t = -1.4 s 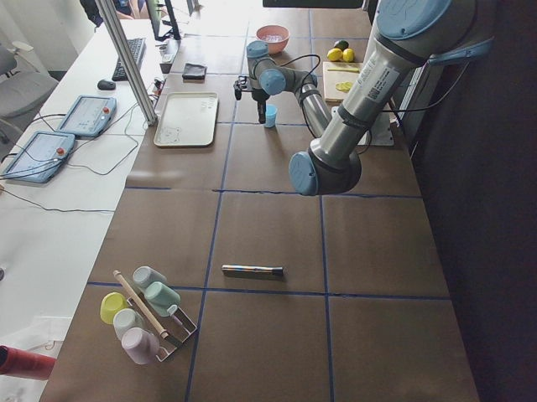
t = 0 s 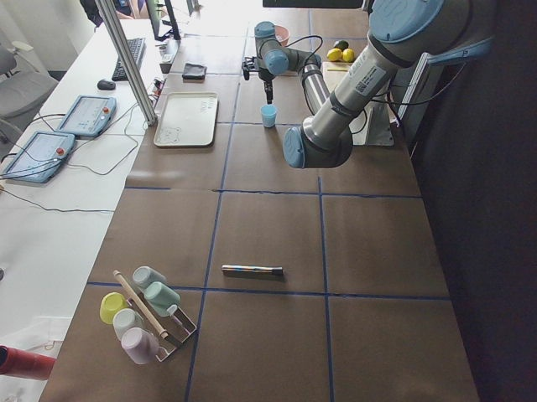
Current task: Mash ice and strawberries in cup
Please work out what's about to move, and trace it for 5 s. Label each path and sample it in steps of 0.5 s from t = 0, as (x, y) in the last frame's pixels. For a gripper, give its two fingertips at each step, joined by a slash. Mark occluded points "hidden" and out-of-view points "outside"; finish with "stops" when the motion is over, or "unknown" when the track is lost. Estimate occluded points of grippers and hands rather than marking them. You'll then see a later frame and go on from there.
robot's left gripper: (269, 103)/(268, 94) (266, 112)/(265, 98) (254, 145)/(258, 129) (242, 187)/(248, 168) (239, 235)/(248, 211) (232, 267)/(236, 241) (237, 272)/(241, 248) (234, 275)/(238, 252) (231, 277)/(235, 256) (234, 274)/(237, 260) (235, 274)/(237, 265)

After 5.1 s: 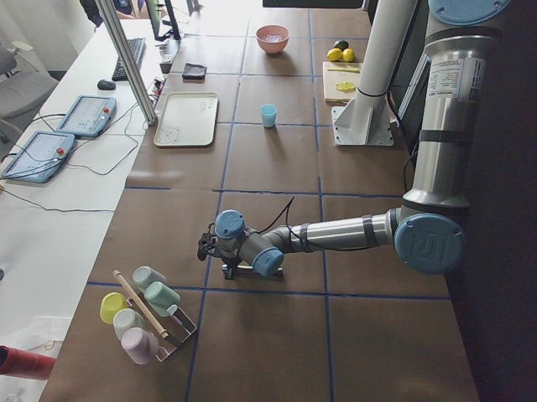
steel muddler with black tip: (253, 271) (245, 255) (238, 239) (232, 216) (230, 171) (233, 132) (246, 111) (254, 100) (262, 90) (267, 85) (268, 89)
robot's left gripper: (235, 275)/(237, 266) (234, 274)/(236, 267) (226, 257)/(229, 250) (211, 205)/(217, 200) (205, 145)/(211, 142) (224, 111)/(231, 109) (239, 82)/(246, 81) (257, 66)/(263, 65) (261, 67)/(267, 66) (265, 72)/(271, 71) (268, 76)/(274, 75)

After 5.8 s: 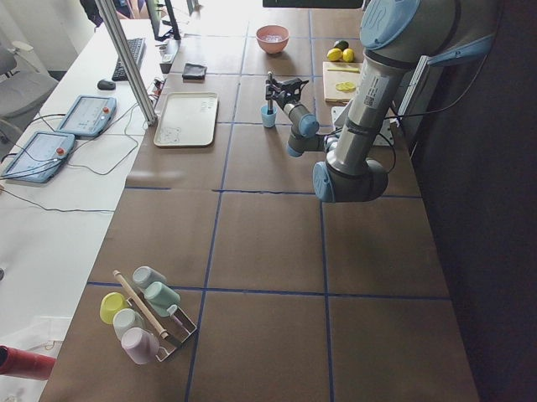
steel muddler with black tip: (270, 95) (269, 88) (268, 82) (263, 92) (257, 102) (252, 117) (246, 143) (241, 170) (242, 197) (245, 225) (249, 252)
robot's left gripper: (267, 81)/(272, 79) (267, 80)/(272, 78) (265, 66)/(271, 65) (262, 57)/(268, 56) (255, 76)/(260, 75) (242, 103)/(247, 103) (235, 129)/(240, 129) (224, 162)/(230, 159) (220, 201)/(225, 196) (219, 240)/(222, 233) (229, 262)/(230, 255)

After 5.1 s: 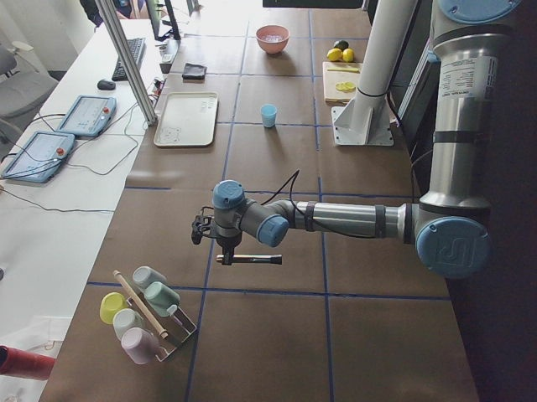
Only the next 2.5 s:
steel muddler with black tip: (249, 259) (253, 261) (257, 263) stops
robot's left gripper: (230, 264)/(231, 257) (236, 265)/(237, 258) (241, 266)/(242, 257) (239, 267)/(243, 244) (233, 276)/(241, 251) (238, 293)/(244, 263)

